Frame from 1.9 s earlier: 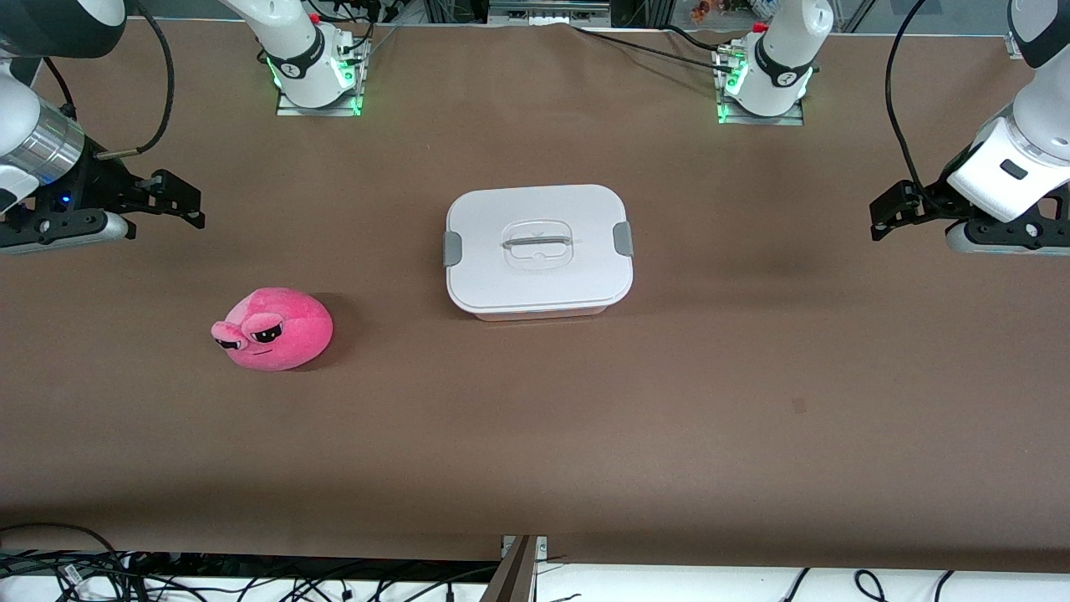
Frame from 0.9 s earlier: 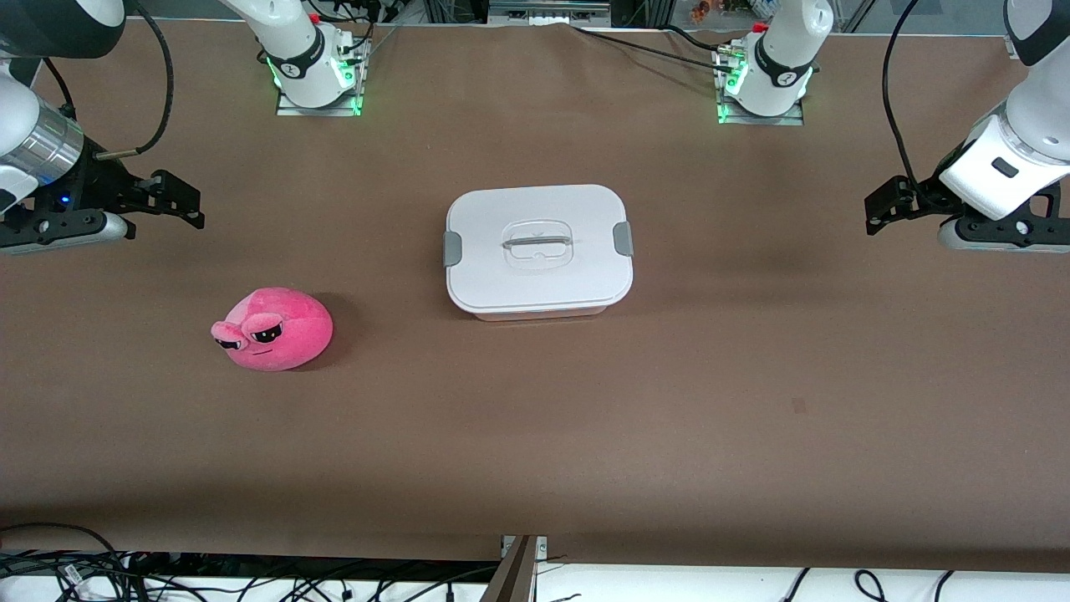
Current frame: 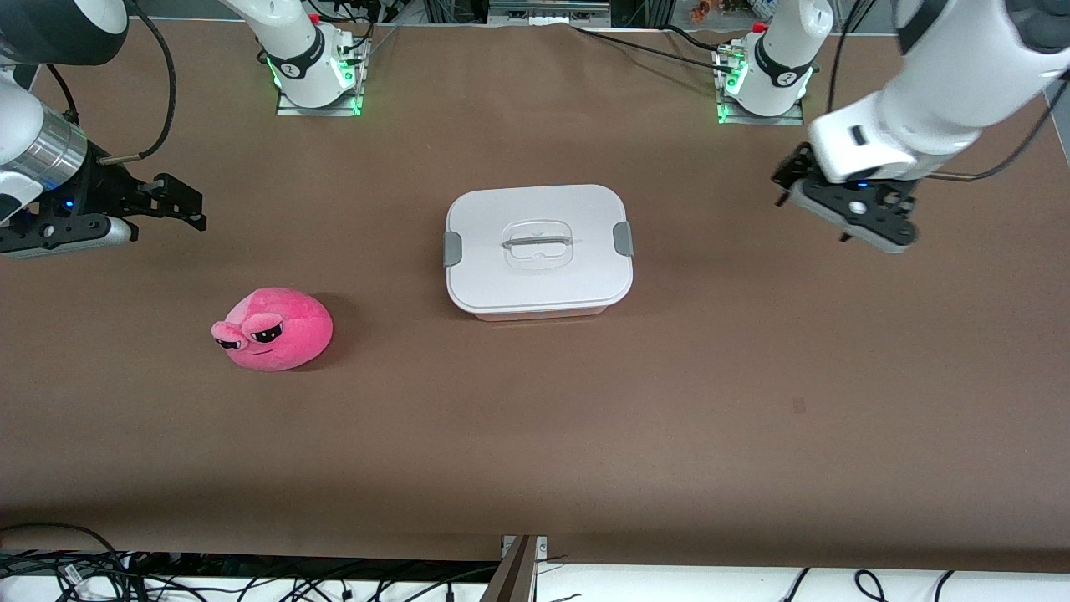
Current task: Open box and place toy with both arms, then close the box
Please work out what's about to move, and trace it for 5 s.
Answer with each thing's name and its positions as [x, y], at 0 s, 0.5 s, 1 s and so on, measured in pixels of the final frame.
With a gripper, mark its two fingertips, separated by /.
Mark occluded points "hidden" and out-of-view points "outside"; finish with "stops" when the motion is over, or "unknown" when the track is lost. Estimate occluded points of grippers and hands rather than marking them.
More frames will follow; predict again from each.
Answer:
white box lid with handle: [538, 247] [538, 247] [538, 247] [538, 247] [538, 247] [538, 246] [548, 216] [661, 222] [767, 243] [834, 258] [824, 259]
pink plush toy: [274, 328] [274, 328] [274, 328] [274, 328] [274, 328] [276, 331] [274, 328] [295, 306] [387, 265] [464, 238] [498, 239]
robot's left gripper: [782, 203]/[842, 234] [646, 192]/[680, 240] [560, 229]/[575, 277] [533, 207]/[541, 253] [536, 227]/[538, 241] [537, 235]/[537, 239] [547, 205]/[547, 208] [658, 205]/[659, 210] [810, 248]/[810, 253] [835, 257]/[835, 262] [827, 256]/[827, 261]
robot's right gripper: [139, 235]/[201, 226] [141, 236]/[203, 228] [188, 276]/[243, 269] [220, 302]/[270, 296] [234, 317]/[281, 311] [252, 322]/[272, 319] [256, 318]/[261, 317] [275, 295]/[279, 292] [380, 242]/[382, 237] [476, 214]/[477, 210] [500, 220]/[501, 216]

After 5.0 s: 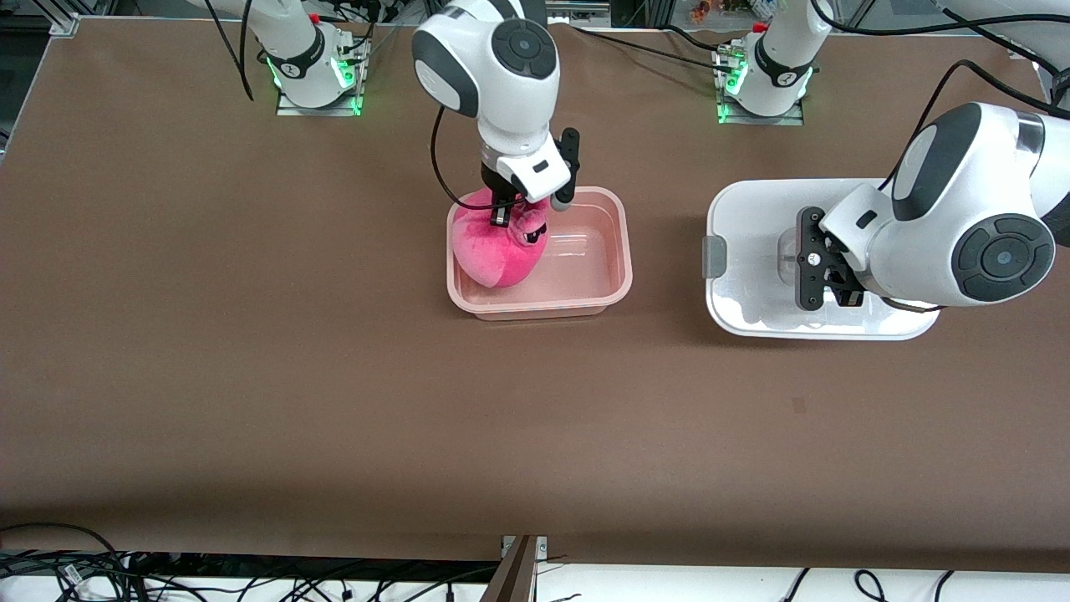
white box lid with handle: [824, 259] [823, 259] [818, 259] [811, 260] [798, 260] [684, 256] [558, 251] [541, 250] stops
pink plush toy: [498, 239] [500, 257] [514, 264] [531, 266] [543, 266] [543, 266] hidden hidden hidden hidden hidden
robot's left gripper: [827, 256]/[827, 261] [826, 257]/[825, 262] [822, 257]/[822, 261] [809, 255]/[809, 260] [801, 256]/[801, 260] [691, 249]/[690, 253] [553, 243]/[553, 247] [539, 244]/[539, 248] stops
robot's right gripper: [500, 220]/[501, 216] [498, 243]/[499, 240] [511, 279]/[517, 255] [547, 286]/[567, 250] [470, 299]/[512, 263] [270, 274]/[335, 249] [155, 242]/[222, 230] [149, 240]/[215, 230] [143, 233]/[207, 224] [126, 222]/[188, 216] [116, 202]/[179, 200]

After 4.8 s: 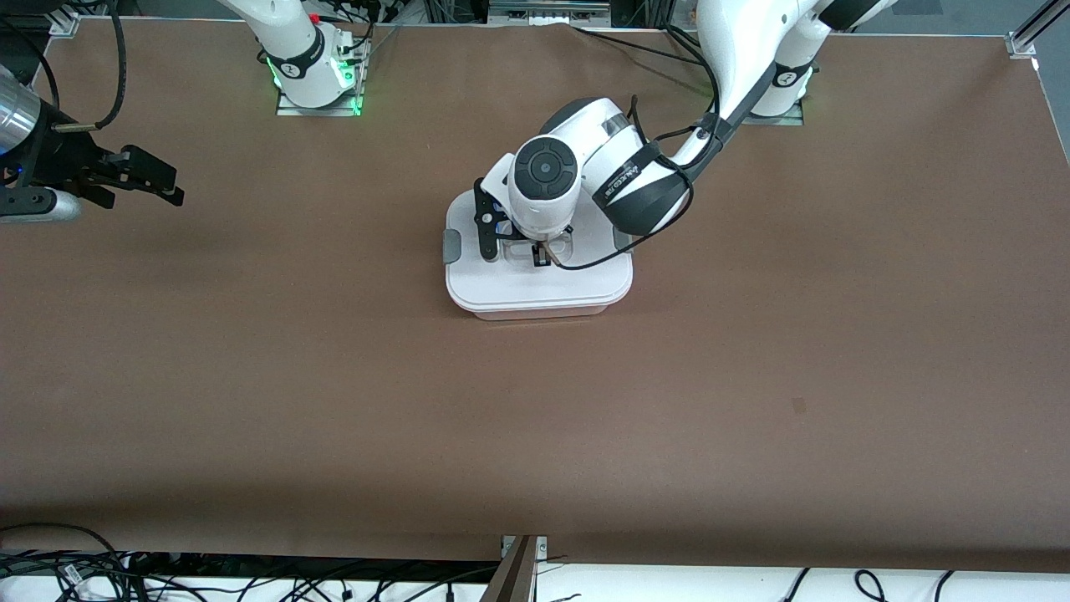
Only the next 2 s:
robot's left gripper: [537, 237]/[537, 241] [538, 239]/[539, 242] [542, 240]/[543, 248] [560, 208]/[575, 252] [727, 225]/[771, 274]

